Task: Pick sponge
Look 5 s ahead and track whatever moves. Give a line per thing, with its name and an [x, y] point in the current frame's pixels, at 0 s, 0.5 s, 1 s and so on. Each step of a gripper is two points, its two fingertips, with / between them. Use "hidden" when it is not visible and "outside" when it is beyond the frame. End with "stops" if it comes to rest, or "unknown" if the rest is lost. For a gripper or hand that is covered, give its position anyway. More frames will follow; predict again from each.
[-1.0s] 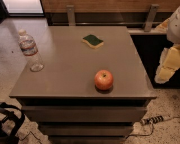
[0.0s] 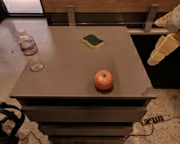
robot gripper: [151, 63]/[155, 23] [142, 55]/[150, 21] [131, 50]/[142, 22] [130, 50]/[141, 22] [123, 49]/[135, 25] [116, 48]/[127, 27] [110, 48]/[121, 28] [105, 49]/[115, 29] [98, 51]/[107, 31] [96, 52]/[104, 33] [93, 51]/[100, 36]

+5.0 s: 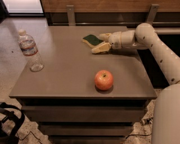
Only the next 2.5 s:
green and yellow sponge: [93, 41] [91, 42] [90, 42] [90, 41] [90, 38] [92, 32]
robot gripper: [93, 51]/[100, 36] [92, 48]/[96, 38] [91, 48]/[96, 39] [91, 47]/[95, 38] [91, 44]/[95, 35] [92, 39]/[97, 29]

